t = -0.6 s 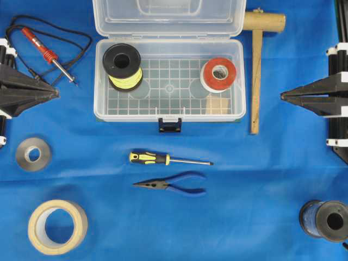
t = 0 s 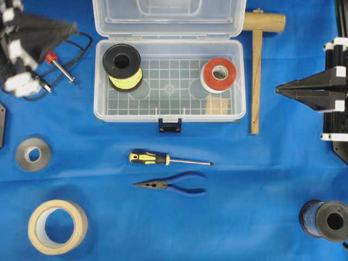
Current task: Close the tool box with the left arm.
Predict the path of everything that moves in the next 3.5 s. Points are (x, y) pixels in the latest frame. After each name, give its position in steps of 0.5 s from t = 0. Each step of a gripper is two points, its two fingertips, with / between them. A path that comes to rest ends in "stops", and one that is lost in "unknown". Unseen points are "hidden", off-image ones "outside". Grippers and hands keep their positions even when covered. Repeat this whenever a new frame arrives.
clear plastic toolbox lid: (169, 8) (169, 8) (169, 8) (170, 11) (171, 13) (171, 19) (171, 40) (170, 60)
left gripper: (76, 25)/(76, 29) outside outside outside outside (134, 33)/(92, 10) (113, 53)/(86, 55) (92, 73)/(80, 101)
right gripper: (276, 88)/(276, 91) (273, 89)/(273, 92) (270, 91)/(270, 94) stops

